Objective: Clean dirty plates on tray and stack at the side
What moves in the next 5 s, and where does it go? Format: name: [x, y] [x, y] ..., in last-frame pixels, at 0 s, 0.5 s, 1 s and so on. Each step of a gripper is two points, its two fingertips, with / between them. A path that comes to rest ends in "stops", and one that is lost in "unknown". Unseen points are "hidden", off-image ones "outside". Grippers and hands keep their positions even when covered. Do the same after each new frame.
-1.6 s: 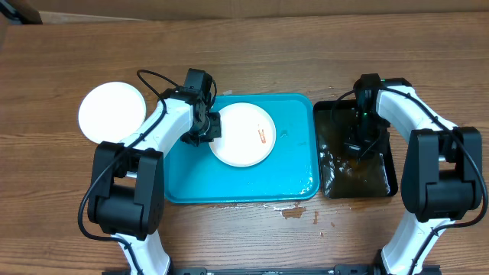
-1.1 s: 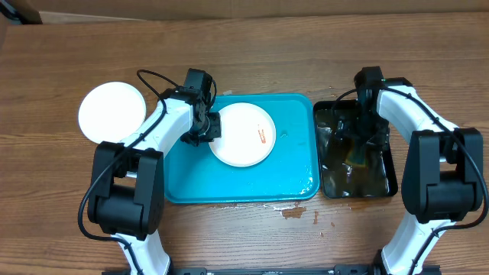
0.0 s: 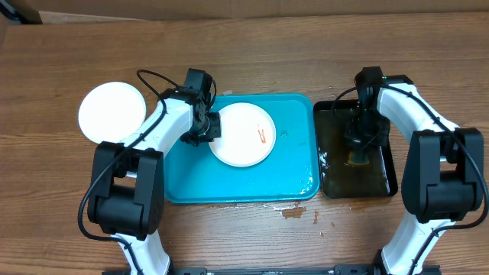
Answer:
green and yellow sponge: [358, 154] [357, 150] [356, 147] [355, 144] [333, 128] [310, 117] [277, 126] [264, 130] stops
robot's right gripper: [354, 149]/[362, 151] [352, 149]/[352, 149] [358, 143]/[358, 143] [356, 140]/[357, 140] [352, 135]/[352, 135] [294, 106]/[294, 106] [267, 122]/[267, 122] [269, 124]/[270, 124] [264, 126]/[274, 123] [273, 125]/[274, 125] [271, 127]/[271, 127]

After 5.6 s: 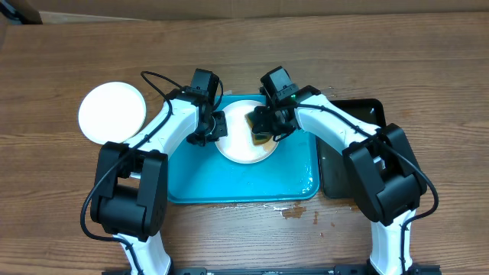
white plate: [247, 131] [247, 131] [248, 131] [248, 131] [248, 131] [248, 131] [249, 130] [270, 127] [305, 121] [339, 116] [362, 117]
green and yellow sponge: [259, 128] [270, 121] [330, 126] [354, 141] [354, 137] [355, 136] [355, 136] [355, 136] [355, 136] [355, 136] hidden
robot's left gripper: [215, 136]/[215, 136] [214, 136]/[215, 136] [211, 137]/[219, 135] [209, 137]/[221, 135] [208, 137]/[222, 135] [212, 137]/[218, 136] [218, 138]/[218, 138] [215, 113]/[215, 113] [237, 88]/[237, 88] [303, 97]/[303, 98] [342, 102]/[343, 102]
robot's right gripper: [259, 132]/[259, 132] [263, 115]/[263, 115] [352, 123]/[352, 123] [356, 135]/[358, 135] [354, 116]/[385, 124] [413, 97]/[448, 117] stops

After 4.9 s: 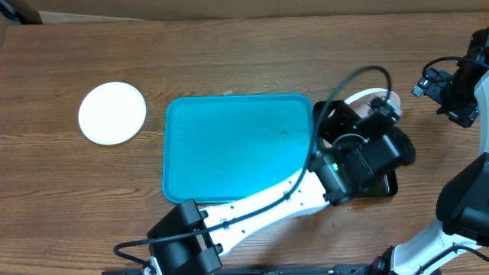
white plate: [362, 117] [361, 115] [351, 122] [237, 118] [123, 115] [103, 113] [112, 114] stops
robot's left gripper: [339, 102]/[339, 102] [344, 100]/[344, 100] [317, 102]/[317, 102] [169, 85]/[169, 85] [82, 135]/[82, 135] [79, 141]/[84, 130] [114, 125]/[130, 103] [144, 113]/[168, 99] stops
robot's right gripper: [415, 96]/[450, 118] [415, 96]/[450, 118] [415, 96]/[449, 118] [415, 96]/[450, 117] [415, 96]/[450, 118] [415, 96]/[450, 118] [415, 96]/[450, 118] [415, 96]/[450, 118] [415, 96]/[450, 118] [415, 96]/[450, 117] [395, 70]/[443, 84]

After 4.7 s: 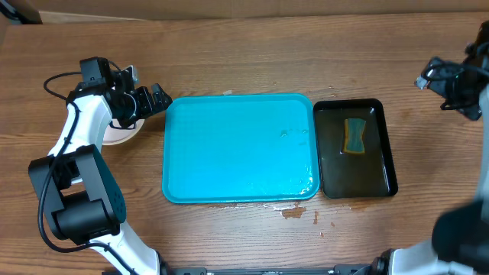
robot's left gripper: [144, 114]/[170, 100] [144, 114]/[170, 100] [144, 114]/[170, 100] [144, 114]/[170, 100] [144, 114]/[170, 100] [144, 114]/[170, 100] [144, 114]/[170, 100] [144, 114]/[170, 100] [144, 114]/[170, 100] [143, 104]/[172, 93] [108, 67]/[152, 64]
robot's right gripper: [418, 83]/[456, 104] [370, 86]/[421, 89] [419, 129]/[483, 121] [392, 147]/[447, 138] [371, 149]/[417, 141] [354, 157]/[394, 152] stops

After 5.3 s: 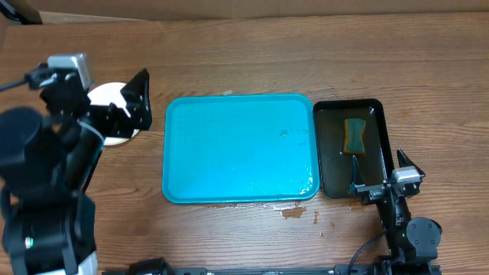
robot's left gripper: [92, 72]/[144, 73] [88, 103]/[145, 108] [123, 140]/[171, 145] [105, 152]/[163, 164] [130, 149]/[176, 154] [139, 161]/[179, 161] stops

